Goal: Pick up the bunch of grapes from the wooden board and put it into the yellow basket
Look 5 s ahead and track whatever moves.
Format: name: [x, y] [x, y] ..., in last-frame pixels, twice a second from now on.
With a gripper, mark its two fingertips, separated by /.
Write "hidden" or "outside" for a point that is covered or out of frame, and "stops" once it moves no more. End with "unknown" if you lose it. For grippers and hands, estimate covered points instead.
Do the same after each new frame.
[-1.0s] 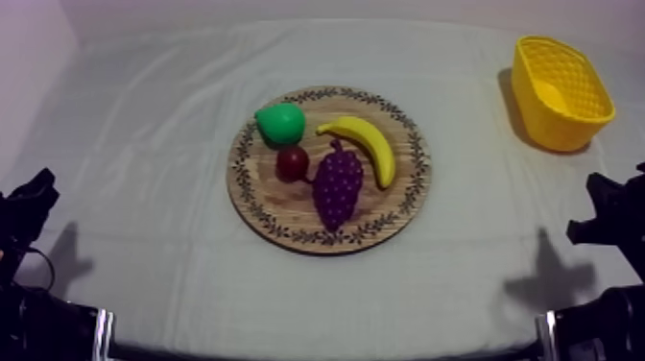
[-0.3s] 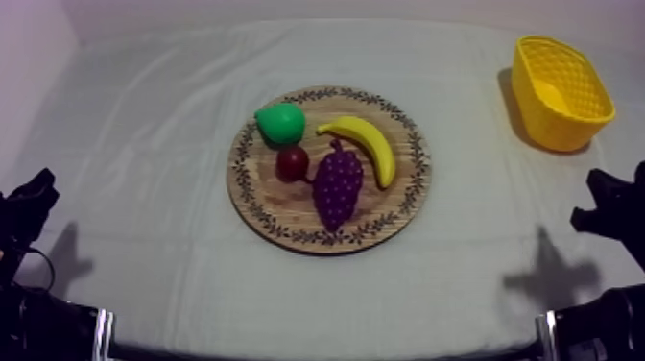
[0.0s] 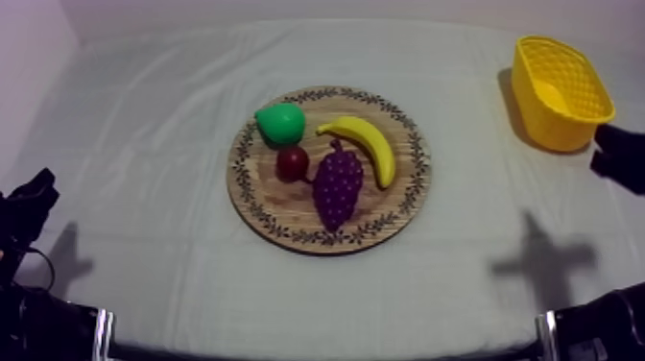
purple grape bunch: [338, 188] [338, 188] [338, 188] [338, 188] [338, 188] [338, 188] [339, 187] [340, 187] [341, 187] [384, 103] [455, 33]
robot's right gripper: [596, 133]/[597, 133] [570, 25]/[571, 25] outside [411, 51]/[412, 51] [347, 123]/[400, 112] [316, 147]/[385, 134] [308, 174]/[370, 160] [309, 186]/[368, 172] [316, 194]/[360, 180] [329, 160]/[375, 145] [418, 24]/[468, 27]

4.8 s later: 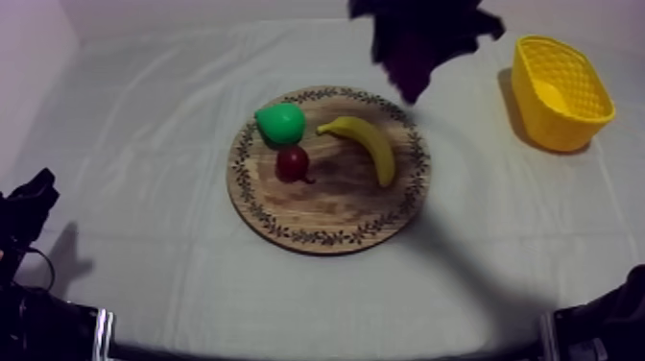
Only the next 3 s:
purple grape bunch: [410, 52] [522, 3] [570, 23] [563, 76] [557, 103] [553, 111] [553, 111]
robot's right gripper: [370, 76]/[420, 69] [483, 6]/[527, 18] [532, 35]/[569, 52] [534, 39]/[584, 63] [561, 21]/[597, 38] [599, 42]/[608, 46] [610, 126]/[613, 127]

